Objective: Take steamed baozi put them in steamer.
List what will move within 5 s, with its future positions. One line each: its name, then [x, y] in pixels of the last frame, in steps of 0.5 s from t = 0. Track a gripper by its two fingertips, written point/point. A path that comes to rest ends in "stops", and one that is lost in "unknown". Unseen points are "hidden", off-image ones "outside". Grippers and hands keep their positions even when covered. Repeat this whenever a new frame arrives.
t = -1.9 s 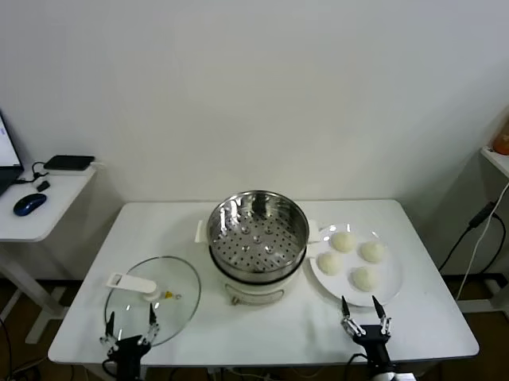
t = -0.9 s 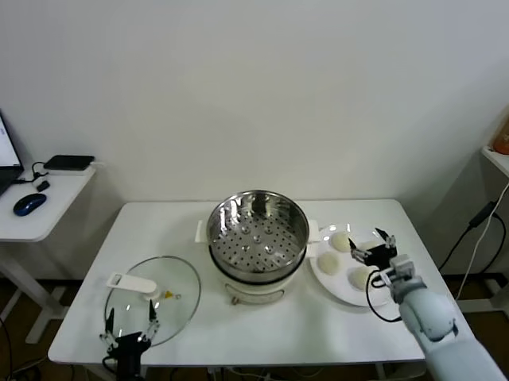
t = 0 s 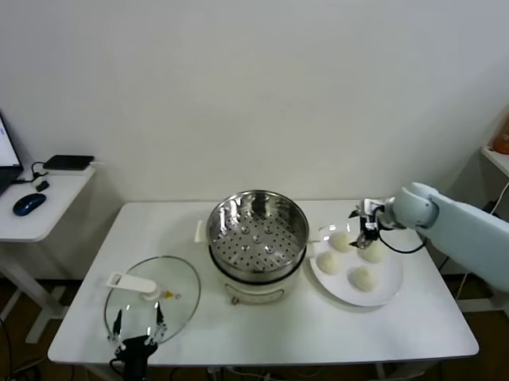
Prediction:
white baozi: [342, 241] [342, 241] [342, 241] [341, 241] [340, 240] [343, 221] [310, 194] [269, 201] [254, 213] [252, 217] [254, 220]
robot's right gripper: [352, 219]/[353, 246] [352, 216]/[357, 240] [343, 225]/[348, 248] [347, 228]/[351, 251] [345, 229]/[348, 246] [344, 207]/[349, 224] [307, 177]/[319, 195] [257, 191]/[278, 205] [244, 204]/[266, 214] [242, 206]/[265, 216] [246, 196]/[272, 209]

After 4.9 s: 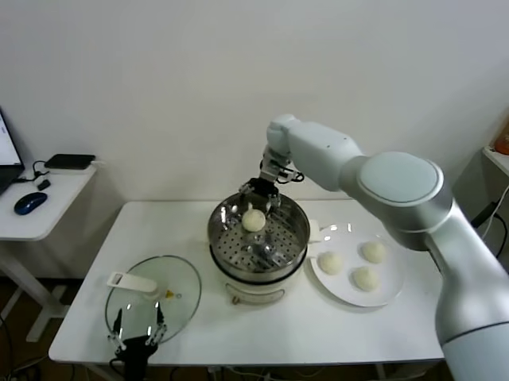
white baozi: [329, 263] [329, 263] [329, 263] [329, 263] [329, 263] [328, 262] [331, 250] [329, 228] [293, 204] [249, 213] [236, 227]
robot's right gripper: [243, 200]/[268, 212] [276, 184]/[302, 201] [322, 197]/[338, 222] [335, 224]/[342, 249] [331, 242]/[336, 267] [332, 249]/[336, 272] [335, 247]/[339, 266] [334, 215]/[339, 235] [292, 187]/[296, 208] [247, 197]/[251, 219] [236, 218]/[239, 239]

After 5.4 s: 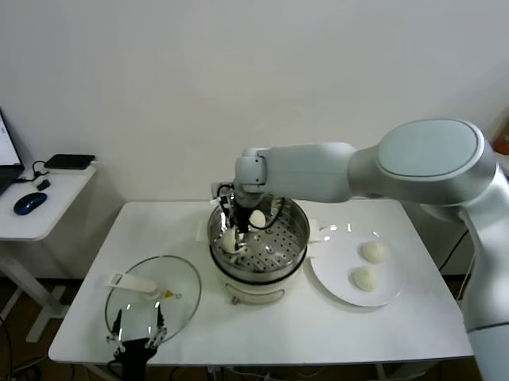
white baozi: [365, 278] [365, 278] [365, 278] [365, 278] [364, 277] [364, 277] [362, 269] [330, 238] [290, 214] [259, 242] [261, 259]
robot's right gripper: [234, 224]/[238, 247] [257, 207]/[264, 233] [338, 212]/[350, 238] [376, 243]/[389, 270] [365, 257]/[375, 283] [362, 261]/[371, 287] [361, 263]/[368, 282] [345, 218]/[357, 239] [282, 198]/[303, 215] [248, 233]/[273, 242] [251, 255]/[276, 262]

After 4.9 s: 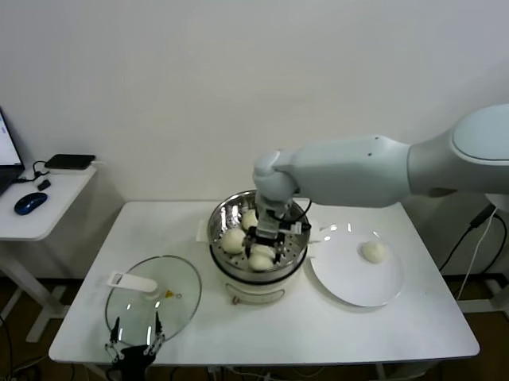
white baozi: [373, 252] [373, 252] [373, 252] [373, 252] [373, 252] [373, 251] [374, 251] [370, 238] [343, 225] [302, 213] [285, 228]
robot's left gripper: [118, 314]/[155, 309] [117, 313]/[155, 308] [122, 312]/[159, 307] [123, 314]/[160, 310] [125, 317]/[162, 313] [126, 319]/[163, 315] [124, 320]/[161, 316] [124, 319]/[161, 315] [128, 316]/[165, 312] [130, 315]/[166, 311] [125, 316]/[162, 312]
robot's right gripper: [250, 254]/[275, 260] [247, 246]/[279, 254] [298, 203]/[325, 221] [370, 212]/[389, 237] [378, 222]/[390, 246] [378, 234]/[387, 258] [376, 238]/[384, 262] [373, 237]/[380, 256] [356, 205]/[362, 225] [313, 199]/[317, 221] [290, 217]/[293, 238]

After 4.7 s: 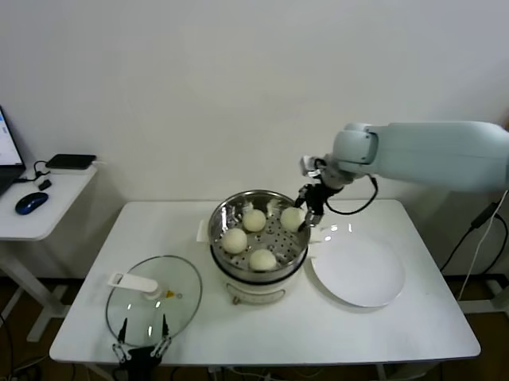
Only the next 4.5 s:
white baozi: [293, 219] [280, 234] [277, 238] stops
robot's right gripper: [301, 205]/[305, 227] [285, 224]/[289, 245] [280, 216]/[284, 243] [294, 190]/[291, 218] [297, 180]/[279, 204] [323, 183]/[294, 198] [367, 260]/[337, 264] [382, 283]/[350, 282] [385, 291]/[352, 289] [384, 293]/[351, 291]

